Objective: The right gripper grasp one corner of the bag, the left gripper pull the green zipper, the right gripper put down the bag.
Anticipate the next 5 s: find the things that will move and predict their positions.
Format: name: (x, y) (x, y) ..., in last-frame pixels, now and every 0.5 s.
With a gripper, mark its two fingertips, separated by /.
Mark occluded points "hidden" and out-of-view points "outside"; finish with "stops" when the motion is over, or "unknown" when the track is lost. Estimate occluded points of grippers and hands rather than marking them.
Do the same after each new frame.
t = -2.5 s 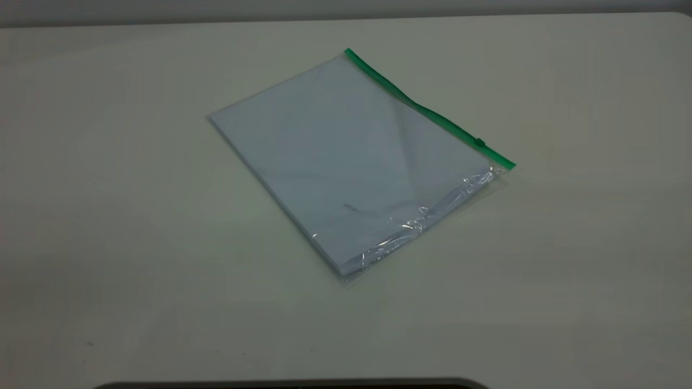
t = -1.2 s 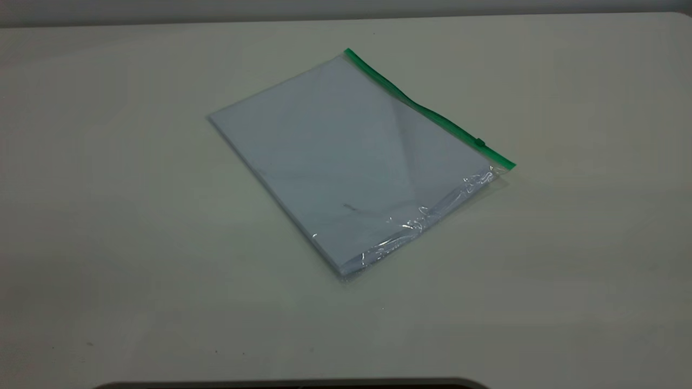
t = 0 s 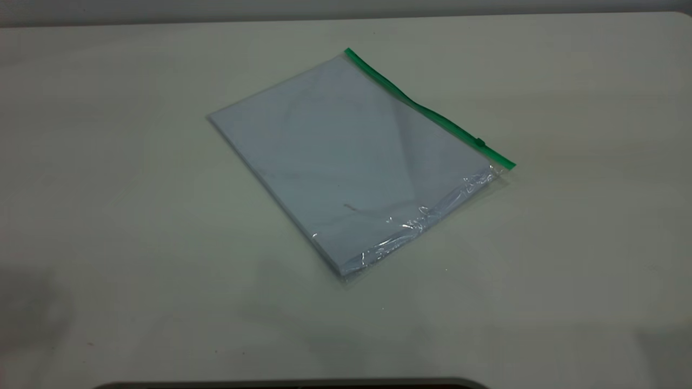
clear plastic bag with green zipper: (355, 162) (355, 162) (355, 162) (355, 162) (354, 162) (352, 160) (351, 159) (352, 162) (357, 169) (362, 176) (309, 159)
robot's left gripper: outside outside outside outside outside outside outside outside outside outside/(157, 1) outside/(241, 3)
robot's right gripper: outside outside (578, 45)/(616, 65) (514, 127)/(544, 144) (494, 152)/(521, 166) (486, 163)/(512, 176) (482, 160)/(507, 175) (455, 160)/(477, 173) (455, 158)/(456, 159) (484, 156)/(484, 156) (405, 93)/(406, 93)

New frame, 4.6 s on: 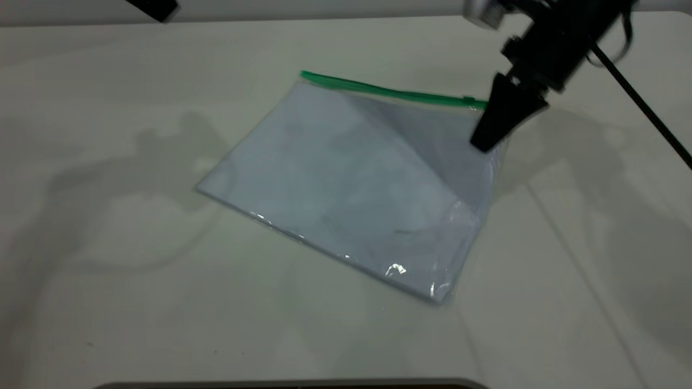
clear plastic bag with green zipper: (362, 177) (307, 156) (294, 139) (294, 139) (279, 155) (279, 158) (279, 158) (279, 157) (284, 157) (312, 146) (313, 146)
robot's left gripper: outside/(170, 10) outside/(247, 2) outside/(292, 1) (288, 9)/(297, 24) (327, 40)/(327, 63) (346, 37)/(345, 60) (349, 52)/(349, 68) (355, 57)/(354, 65) (356, 46)/(356, 50) (342, 39)/(342, 43) (367, 19)/(369, 34)
robot's right gripper: (481, 147)/(482, 147) (399, 86)/(400, 86) (380, 61)/(382, 60) (379, 68)/(379, 68) (361, 85)/(362, 84) (362, 86)/(363, 86) (362, 86)/(363, 86) (362, 86)/(363, 86) (369, 83)/(370, 83) (401, 69)/(402, 69) (399, 68)/(400, 68)

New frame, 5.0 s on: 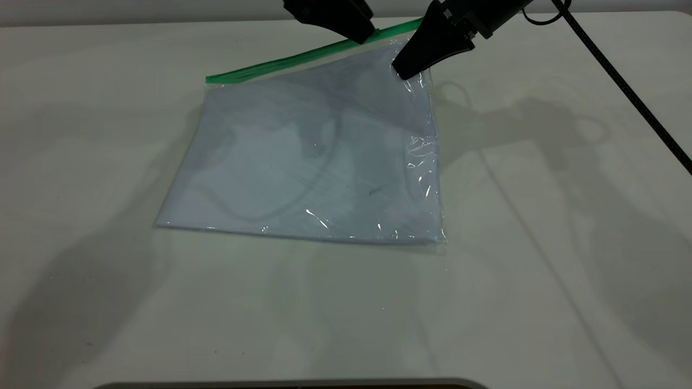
clear plastic bag with green zipper: (313, 146) (313, 154) (297, 179) (263, 185) (261, 185) (262, 185) (265, 184) (270, 182) (270, 182) (274, 183) (285, 180)
robot's left gripper: (370, 19)/(371, 35) (383, 27)/(384, 44) (381, 46)/(379, 61) (354, 54)/(351, 66) (351, 30)/(350, 42) (342, 22)/(343, 31) (344, 39)/(348, 48) (347, 30)/(354, 43) (362, 38)/(368, 53) (364, 59)/(370, 73) (363, 66)/(366, 73)
robot's right gripper: (399, 68)/(400, 68) (399, 83)/(399, 83) (387, 114)/(388, 113) (357, 109)/(357, 109) (356, 109)/(357, 108) (358, 108)/(358, 108) (362, 106)/(363, 106) (369, 103)/(369, 103) (369, 103)/(369, 103) (371, 106)/(372, 106) (387, 100)/(387, 100)

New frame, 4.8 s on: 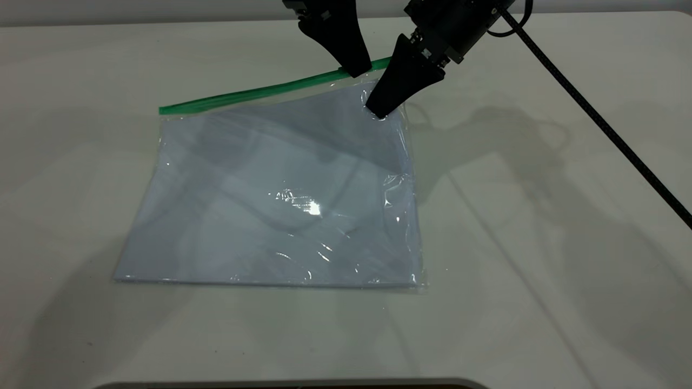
clear plastic bag with green zipper: (276, 184) (294, 176) (293, 175) (299, 168) (306, 160) (313, 152) (322, 145) (331, 138) (342, 134) (350, 134) (357, 156)
robot's left gripper: (365, 62)/(369, 71) (369, 67)/(371, 74) (376, 64)/(377, 72) (376, 67)/(377, 69) (364, 65)/(364, 67) (326, 58)/(327, 60) (290, 53)/(290, 55) (254, 53)/(254, 55) (229, 59)/(230, 60) (217, 61)/(218, 63) (209, 55)/(215, 64)
robot's right gripper: (375, 107)/(376, 106) (391, 96)/(392, 96) (389, 94)/(389, 93) (389, 94)/(389, 93) (396, 79)/(397, 79) (409, 67)/(409, 67) (409, 62)/(409, 62) (429, 54)/(429, 54) (456, 51)/(457, 51) (460, 53)/(461, 53) (466, 54)/(475, 56)

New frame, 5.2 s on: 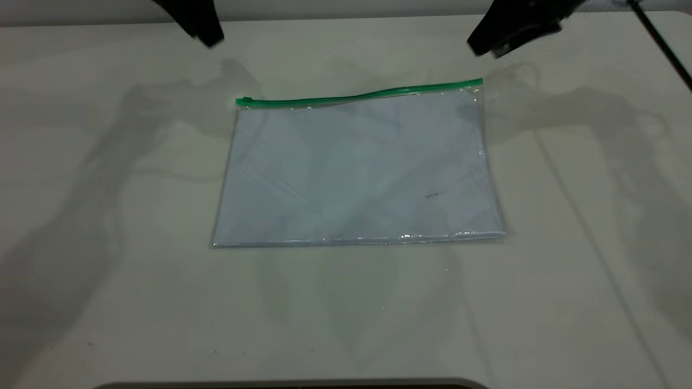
robot's left gripper: (201, 30)/(218, 40) outside outside outside outside outside outside outside outside outside outside
robot's right gripper: (474, 47)/(492, 49) outside outside outside outside outside outside outside outside stops

